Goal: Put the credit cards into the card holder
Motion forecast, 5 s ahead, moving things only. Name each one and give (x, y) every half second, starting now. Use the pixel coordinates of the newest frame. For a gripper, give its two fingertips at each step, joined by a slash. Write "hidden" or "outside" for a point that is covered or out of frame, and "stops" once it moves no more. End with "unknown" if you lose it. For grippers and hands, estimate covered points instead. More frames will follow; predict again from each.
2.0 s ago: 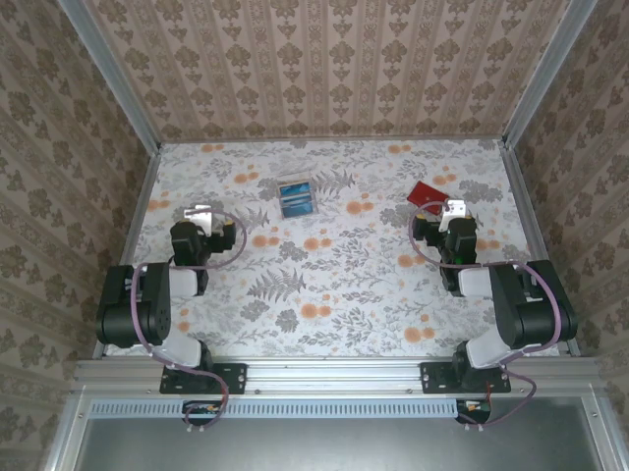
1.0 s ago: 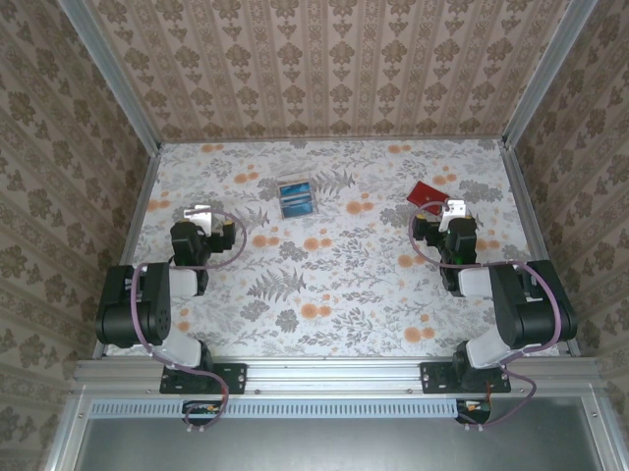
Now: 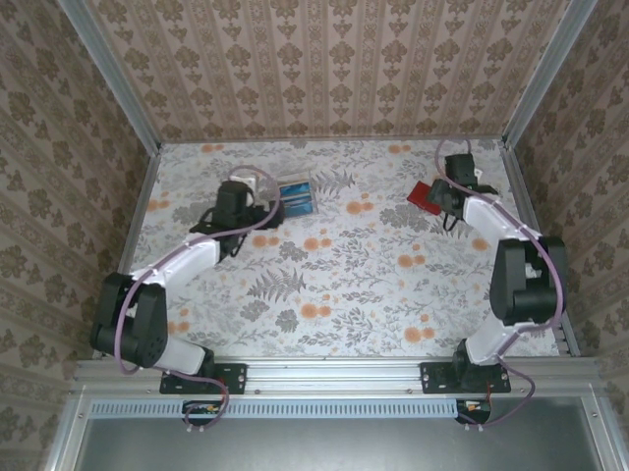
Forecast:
red card holder: (429, 197) (429, 197) (429, 197) hidden (421, 204) (421, 204) hidden hidden (345, 260) (342, 260) (338, 259)
robot's left gripper: (244, 207)/(276, 206) (292, 234)/(322, 249) (290, 234)/(320, 249) (270, 233)/(300, 239) (271, 234)/(301, 238) (270, 234)/(300, 238) (269, 235)/(299, 238) (269, 237)/(299, 240) (263, 236)/(293, 236) (286, 245)/(307, 245) (297, 245)/(317, 247)
robot's right gripper: (437, 195)/(460, 206) (419, 198)/(436, 205) (419, 204)/(430, 207) (377, 236)/(390, 234) (413, 196)/(428, 201) (414, 210)/(426, 214) (416, 213)/(422, 215) (408, 225)/(413, 226) (374, 262)/(382, 261) (349, 265)/(363, 270) (354, 271)/(362, 278)

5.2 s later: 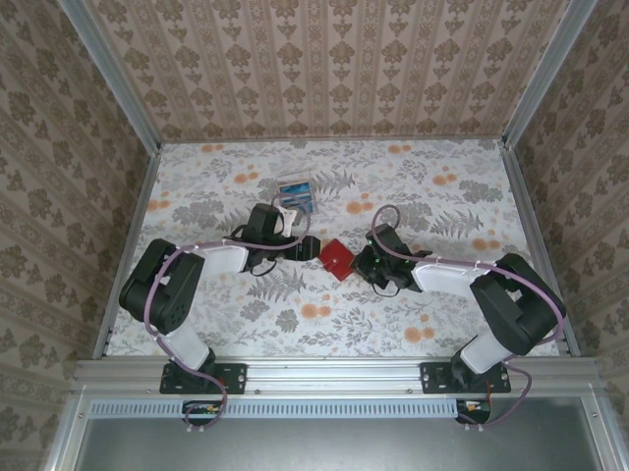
red card holder: (337, 259) (335, 257) (339, 259) (351, 263) (352, 263) (350, 262) (347, 262) (339, 265) (342, 260) (341, 254) (332, 248)
robot's left gripper: (299, 245)/(319, 247) (293, 242)/(313, 243) (296, 231)/(315, 241) (305, 238)/(324, 256) (317, 248)/(333, 257) (336, 257)/(347, 261) (326, 255)/(338, 258) (316, 243)/(330, 258) (336, 268)/(338, 275) (323, 251)/(324, 252) (320, 249)/(321, 250)
robot's right gripper: (354, 266)/(356, 269) (352, 257)/(352, 258) (347, 255)/(348, 254) (361, 233)/(369, 228) (370, 258)/(380, 263) (363, 261)/(370, 266) (362, 258)/(363, 258) (351, 259)/(352, 259) (359, 265)/(359, 265) (364, 247)/(376, 242) (333, 238)/(343, 244)

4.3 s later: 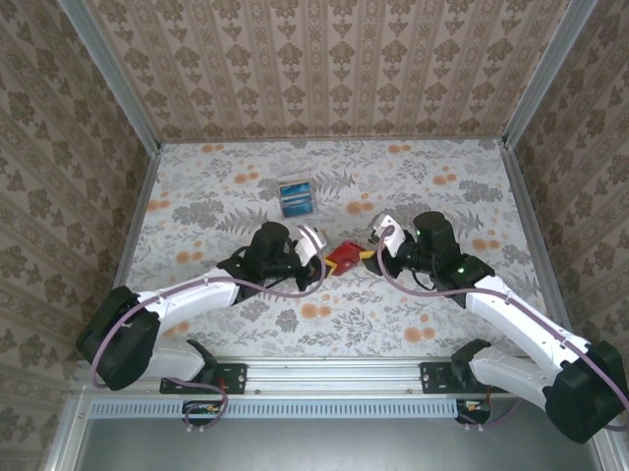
red card holder: (345, 257) (335, 250) (326, 244) (327, 242) (333, 251) (344, 257) (350, 257) (354, 256) stops
robot's left gripper: (333, 264)/(334, 265) (319, 250)/(320, 251) (319, 250)/(321, 251) (318, 251)/(320, 252) (319, 252)/(324, 253) (313, 249)/(328, 252) (315, 250)/(326, 251) (317, 250)/(330, 251) (321, 253)/(331, 255) (325, 255)/(332, 256) (325, 255)/(331, 255)
robot's right gripper: (361, 254)/(369, 240) (346, 248)/(356, 253) (326, 241)/(333, 247) (333, 244)/(334, 244) (351, 254)/(352, 254) (344, 241)/(345, 241) (348, 247)/(348, 247) (385, 255)/(386, 255) (403, 257)/(411, 259) (392, 242)/(406, 244) (354, 249)/(371, 248)

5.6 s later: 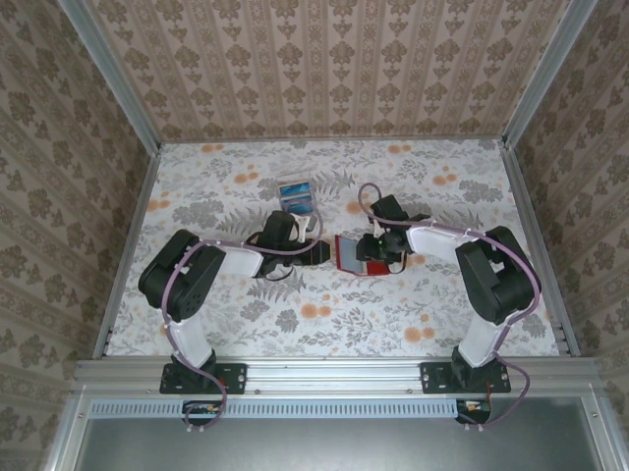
red card holder: (362, 255) (352, 253) (349, 254) (349, 254) (349, 253) (349, 251) (348, 250) stops
robot's right gripper: (360, 257)/(371, 258) (350, 254)/(360, 256) (350, 254)/(360, 256) (343, 254)/(360, 256) (328, 264)/(348, 262) (326, 262)/(348, 260) (330, 260)/(347, 259) (334, 256)/(348, 257) (363, 253)/(382, 256) (326, 259)/(348, 253) (350, 252)/(375, 247)

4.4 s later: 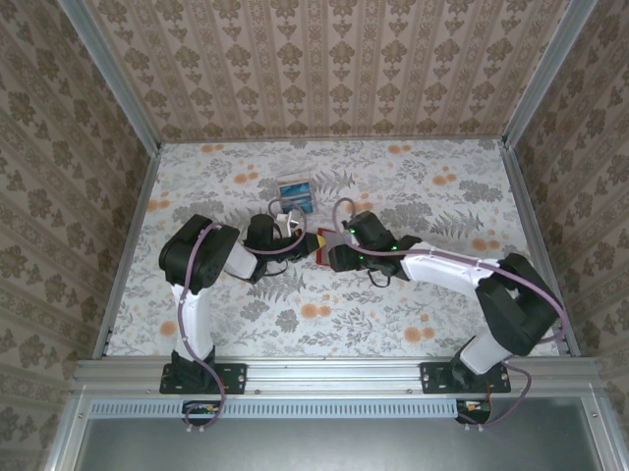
clear stand with blue cards: (296, 196) (296, 196) (296, 196) (296, 196) (296, 196) (296, 196) hidden hidden (329, 181) (332, 182) (335, 183)
robot's left gripper: (323, 243)/(323, 243) (323, 243)/(323, 243) (320, 244)/(324, 242) (302, 233)/(309, 230) (259, 199)/(276, 192) (285, 212)/(301, 204) (351, 205)/(366, 202) (293, 173)/(308, 171) (297, 181)/(308, 181) (303, 180)/(303, 180) (311, 198)/(312, 198)
robot's right gripper: (335, 257)/(357, 253) (340, 255)/(363, 248) (354, 243)/(377, 243) (336, 241)/(359, 240) (353, 226)/(377, 226) (354, 224)/(377, 224) (369, 222)/(393, 225) (385, 221)/(406, 225) (394, 219)/(416, 221) (388, 216)/(410, 219) (371, 204)/(393, 207)

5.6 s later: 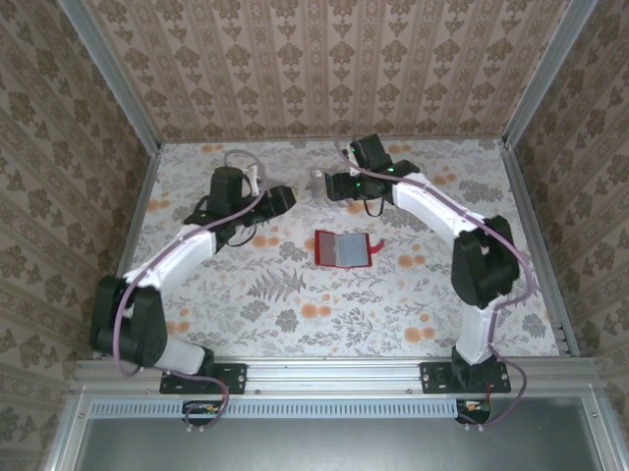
clear stand with blue cards: (333, 184) (333, 184) (333, 184) (334, 184) (340, 184) (347, 184) (349, 184) stops
robot's left gripper: (281, 204)/(295, 198) (238, 245)/(258, 238) (236, 241)/(257, 234) (243, 241)/(264, 235) (241, 238)/(263, 234) (238, 238)/(261, 234) (244, 238)/(267, 236) stops
robot's right gripper: (332, 191)/(355, 189) (320, 187)/(344, 181) (326, 186)/(349, 178) (324, 186)/(347, 179) (336, 183)/(357, 178) (340, 184)/(362, 179) (342, 181)/(363, 177) (342, 175)/(363, 171) (343, 177)/(365, 172) (341, 179)/(363, 173) (355, 175)/(377, 170)

